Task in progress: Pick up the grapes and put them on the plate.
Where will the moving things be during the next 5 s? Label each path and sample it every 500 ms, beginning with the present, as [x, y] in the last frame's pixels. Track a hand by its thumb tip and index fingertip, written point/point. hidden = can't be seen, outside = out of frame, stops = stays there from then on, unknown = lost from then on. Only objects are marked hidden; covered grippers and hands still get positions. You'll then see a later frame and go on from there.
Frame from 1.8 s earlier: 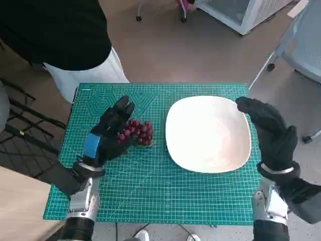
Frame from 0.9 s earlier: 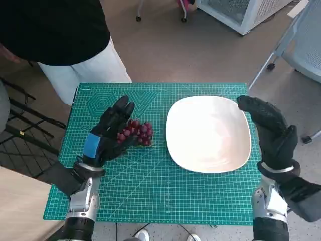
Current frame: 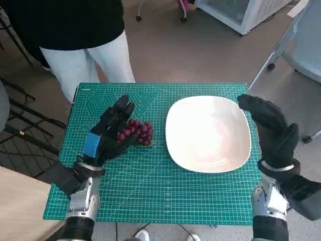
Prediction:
left black robot hand: [136, 136]/[132, 103] [140, 141]/[134, 100] [139, 144]/[139, 103] [139, 147]/[144, 106] [138, 146]/[145, 108] [137, 145]/[146, 109] [137, 143]/[146, 109] [137, 142]/[146, 110] [138, 139]/[147, 114] [140, 136]/[148, 118] [140, 135]/[148, 118]

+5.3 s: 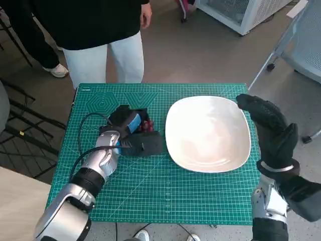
bunch of red grapes: [134, 131] [134, 131] [133, 130] [135, 117] [136, 105] [146, 110] [180, 118] [214, 124] [215, 128] [215, 129] [212, 134]
left black robot hand: [140, 135]/[148, 118] [140, 135]/[148, 118] [139, 134]/[147, 117] [141, 124]/[149, 104] [142, 115]/[152, 91] [151, 120]/[161, 96] [184, 129]/[195, 106] [216, 135]/[230, 113] [217, 138]/[233, 115] [217, 139]/[234, 115] [215, 135]/[232, 105]
right black robot hand: [293, 124]/[238, 98] [293, 123]/[238, 98] [293, 123]/[238, 97] [293, 121]/[238, 96] [294, 121]/[237, 95] [294, 121]/[238, 95] [298, 122]/[241, 95] [303, 125]/[245, 95] [306, 129]/[248, 98] [307, 129]/[249, 97] [305, 128]/[247, 97]

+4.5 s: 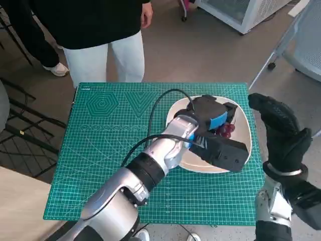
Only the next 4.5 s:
bunch of red grapes: [215, 129] [212, 134] [209, 139] stops
left black robot hand: [217, 139]/[234, 115] [215, 135]/[232, 105] [214, 131]/[230, 96] [195, 109]/[200, 69] [154, 113]/[152, 71] [136, 125]/[134, 83] [132, 128]/[131, 88] [131, 130]/[129, 90] [130, 131]/[130, 91] [129, 133]/[132, 91]
right black robot hand: [307, 129]/[249, 97] [305, 128]/[247, 97] [302, 128]/[245, 97] [302, 127]/[245, 97] [300, 128]/[243, 97] [297, 129]/[240, 98] [296, 128]/[239, 98] [294, 127]/[238, 98] [292, 126]/[236, 98] [289, 126]/[234, 98]
human hand on the right: [142, 24]/[143, 28] [141, 24]/[142, 28] [140, 24]/[141, 28] [141, 23]/[142, 28] [143, 24]/[144, 28] [141, 24]/[142, 29] [137, 26]/[138, 30] [129, 28]/[132, 32] [119, 32]/[122, 37] [108, 38]/[111, 43]

